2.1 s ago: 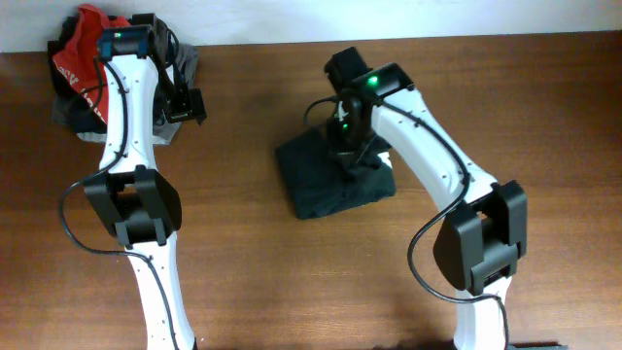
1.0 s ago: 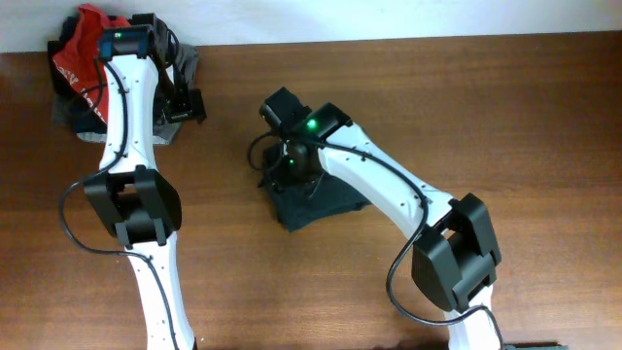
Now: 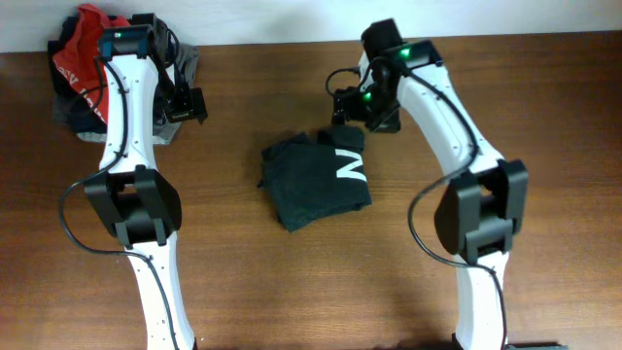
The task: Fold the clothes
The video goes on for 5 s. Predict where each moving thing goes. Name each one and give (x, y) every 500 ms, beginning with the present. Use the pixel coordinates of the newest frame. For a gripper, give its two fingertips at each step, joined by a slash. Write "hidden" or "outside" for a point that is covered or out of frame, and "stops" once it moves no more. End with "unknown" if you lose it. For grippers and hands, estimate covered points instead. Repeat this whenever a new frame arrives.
dark shirt with white lettering: (317, 179) (317, 179) (317, 179) (317, 179) (317, 179) (317, 179) (317, 178) (308, 172) stops
robot's left gripper: (155, 133)/(200, 122) (156, 132)/(200, 121) (156, 132)/(200, 121) (156, 132)/(200, 121) (156, 132)/(200, 121) (156, 132)/(200, 121) (156, 131)/(200, 120) (156, 131)/(200, 120) (156, 131)/(200, 120) (173, 132)/(215, 122) (193, 127)/(235, 123)
robot's right gripper: (332, 125)/(368, 131) (324, 135)/(355, 143) (314, 134)/(344, 143) (335, 144)/(368, 152) (335, 141)/(375, 152) (333, 141)/(352, 148) (335, 135)/(335, 135) (284, 131)/(284, 131) (267, 145)/(273, 146) (319, 130)/(363, 133) (352, 142)/(393, 155)

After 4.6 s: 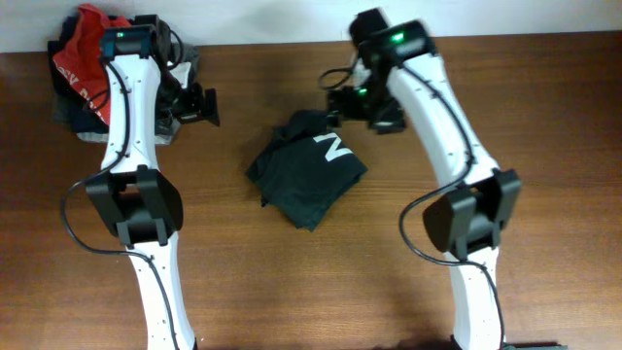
dark shirt with white lettering: (306, 169) (306, 169) (306, 169) (306, 169) (307, 169) (309, 169) (319, 170) (325, 162) (310, 124) (283, 96) (246, 66)
robot's left gripper: (178, 132)/(220, 123) (199, 127)/(240, 125) (239, 129)/(274, 136) (258, 144)/(288, 153) (268, 156)/(294, 162) (275, 159)/(299, 164) (294, 178)/(297, 179) (308, 166)/(309, 167) (291, 117)/(293, 118) (268, 84)/(271, 86) (219, 58)/(223, 60)
robot's right gripper: (338, 128)/(383, 132) (349, 145)/(388, 159) (389, 130)/(436, 147) (412, 141)/(464, 160) (402, 162)/(456, 178) (403, 162)/(457, 178) (404, 161)/(458, 177) stops

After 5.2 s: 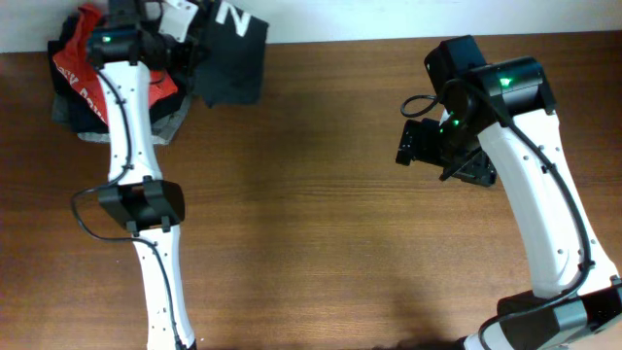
dark shirt with white lettering: (229, 53) (160, 45) (135, 40) (120, 42) (110, 43) (107, 45) stops
robot's left gripper: (199, 50)/(204, 52) (129, 41)/(134, 42) (106, 32)/(112, 33) (86, 43)/(92, 43) (32, 52)/(79, 46) (28, 54)/(55, 45) outside (96, 33)/(96, 33) (87, 31)/(88, 30) (108, 15)/(111, 15) (115, 39)/(142, 34)

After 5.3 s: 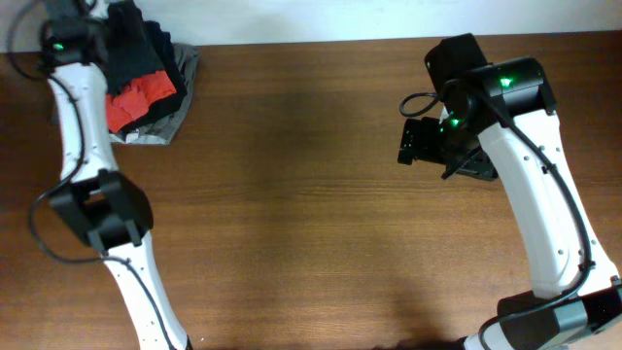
robot's left gripper: (84, 21)/(131, 13) (24, 10)/outside (59, 52)/(123, 48) (66, 46)/(129, 45) stops
robot's right gripper: (410, 158)/(465, 170) (413, 159)/(469, 171) (441, 180)/(504, 194) (484, 228)/(552, 241) (486, 228)/(553, 242) (487, 227)/(555, 242) (566, 261)/outside (519, 224)/(574, 248) (474, 199)/(531, 204) (456, 203)/(508, 205) (445, 211)/(497, 209)

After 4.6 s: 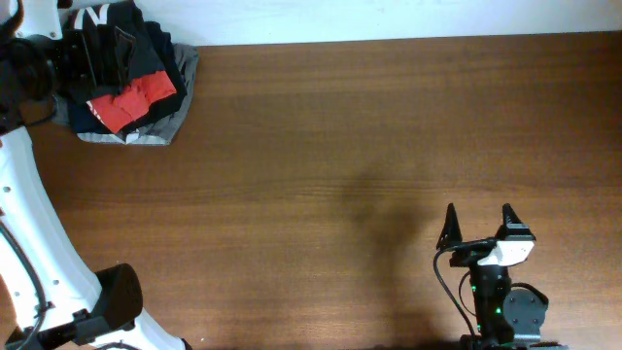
robot's left gripper: (67, 46)/(129, 44) (67, 46)/(129, 44) (67, 46)/(129, 44) (67, 46)/(129, 44) (69, 63)/(131, 60) (104, 131)/(170, 140) (147, 194)/(202, 200) (161, 207)/(217, 215) (163, 217)/(218, 224) (154, 221)/(209, 223) (154, 221)/(209, 223)

